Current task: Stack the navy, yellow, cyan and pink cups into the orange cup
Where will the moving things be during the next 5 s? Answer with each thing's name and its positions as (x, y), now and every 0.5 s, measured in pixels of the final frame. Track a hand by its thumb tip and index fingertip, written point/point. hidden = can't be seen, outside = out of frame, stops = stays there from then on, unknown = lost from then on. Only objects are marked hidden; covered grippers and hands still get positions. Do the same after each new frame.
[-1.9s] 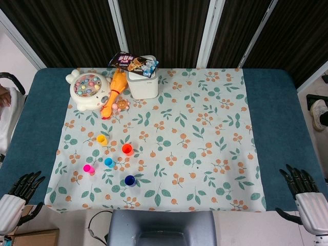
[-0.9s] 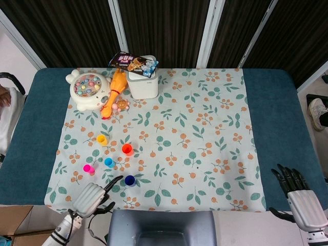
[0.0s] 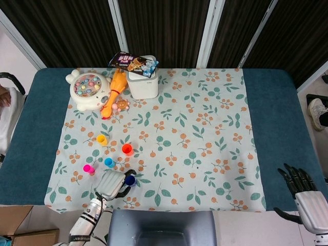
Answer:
navy cup: (131, 181) (129, 172) (125, 152) (124, 144) (124, 146) (126, 148) stops
yellow cup: (102, 140) (102, 140) hidden hidden (102, 140) (102, 140) (102, 140) (102, 140) (102, 140) (104, 139) (112, 139)
left robot hand: (130, 187)/(136, 174) (129, 178)/(134, 166) (124, 158)/(128, 147) (124, 148)/(127, 138) (124, 151)/(127, 141) (121, 151)/(124, 132) (106, 148)/(108, 129) (99, 146)/(101, 132) (101, 145)/(103, 134) (104, 144)/(105, 134) (112, 144)/(114, 134)
right robot hand: (274, 208)/(278, 169) (275, 208)/(279, 169) (277, 208)/(282, 168) (278, 207)/(284, 167) stops

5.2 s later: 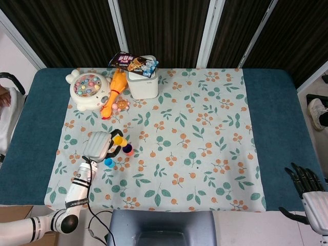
yellow cup: (120, 141) (126, 144) (127, 147) stops
cyan cup: (110, 163) (110, 163) (110, 163) hidden (110, 163) (110, 163) (109, 162) (109, 158) (120, 144) (127, 144) (127, 146)
left robot hand: (120, 146)/(122, 136) (126, 149)/(129, 139) (127, 151)/(130, 141) (125, 155)/(130, 131) (112, 171)/(118, 151) (109, 168)/(114, 156) (108, 166)/(113, 157) (108, 162)/(112, 154) (120, 149)/(123, 139) (127, 149)/(131, 139) (127, 150)/(130, 141)

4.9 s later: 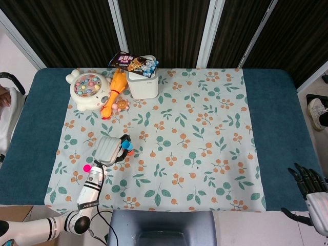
pink cup: (89, 169) (89, 169) hidden (89, 169) (89, 169) (90, 165) (107, 147) (118, 142) (124, 144) (125, 147) (128, 149)
left robot hand: (127, 150)/(130, 140) (124, 153)/(128, 141) (108, 161)/(113, 138) (87, 172)/(92, 156) (87, 172)/(90, 162) (89, 169)/(92, 160) (105, 152)/(108, 142) (117, 146)/(120, 137) (123, 148)/(126, 139) (124, 151)/(127, 141) (119, 153)/(124, 128)
right robot hand: (281, 208)/(288, 168) (281, 208)/(288, 168) (280, 209)/(286, 169) (277, 209)/(281, 169) (277, 208)/(282, 169) (277, 208)/(281, 169) (278, 208)/(283, 168) (279, 208)/(285, 168) (280, 208)/(286, 168) stops

